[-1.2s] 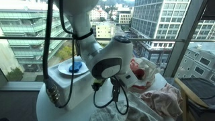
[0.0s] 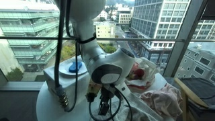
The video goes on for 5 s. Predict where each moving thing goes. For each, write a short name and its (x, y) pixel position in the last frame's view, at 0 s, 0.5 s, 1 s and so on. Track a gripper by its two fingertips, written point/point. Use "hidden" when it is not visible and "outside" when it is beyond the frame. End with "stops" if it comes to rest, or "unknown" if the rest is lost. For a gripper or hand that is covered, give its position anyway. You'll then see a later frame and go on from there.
grey-white towel: (127, 110) (127, 110) (127, 110) (126, 110) (122, 110) (114, 111) (105, 112) stops
gripper: (100, 114)/(101, 100) (100, 119)/(102, 104) outside/(103, 108) (101, 119)/(102, 112) (95, 116)/(95, 116) (86, 115)/(86, 115) (74, 115)/(74, 115) (73, 120)/(71, 112) outside/(84, 104) (101, 115)/(103, 98) (110, 111)/(113, 97)

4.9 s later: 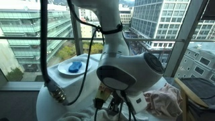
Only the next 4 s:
gripper: (109, 111)/(112, 96) (115, 113)/(118, 98) (120, 112)/(121, 103) (123, 110)/(123, 105) (122, 110)/(123, 110) (128, 108)/(128, 107) (134, 101)/(134, 100) (132, 105)/(132, 99) (127, 116)/(127, 101)

